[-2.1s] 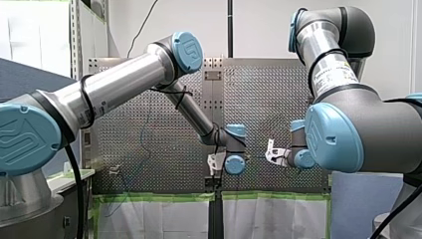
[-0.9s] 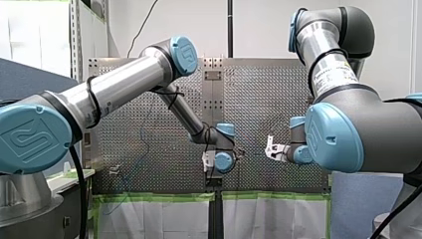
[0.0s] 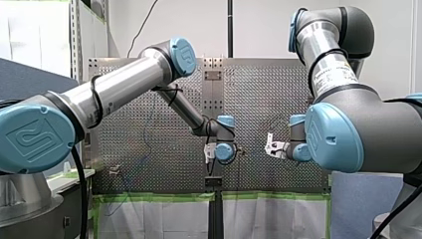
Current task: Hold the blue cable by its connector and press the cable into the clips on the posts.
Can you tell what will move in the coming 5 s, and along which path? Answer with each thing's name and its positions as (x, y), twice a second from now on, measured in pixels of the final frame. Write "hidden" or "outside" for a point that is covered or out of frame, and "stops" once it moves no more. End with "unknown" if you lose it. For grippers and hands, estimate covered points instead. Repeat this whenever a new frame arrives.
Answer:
robot's left gripper: (234, 148) (230, 146) (229, 144) (229, 145) (231, 152) (233, 150) (237, 161) (239, 156) stops

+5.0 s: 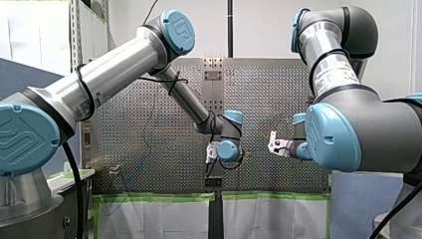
blue cable: (265, 145) (263, 144) (260, 144) (257, 145) (254, 146) (251, 146) (248, 146) stops
robot's left gripper: (240, 154) (241, 147) (234, 135) (225, 132) (218, 128) (209, 124) (199, 121) (196, 111) stops
robot's right gripper: (280, 148) (280, 148) (281, 148) (281, 149) (284, 149) (288, 144) (291, 131) stops

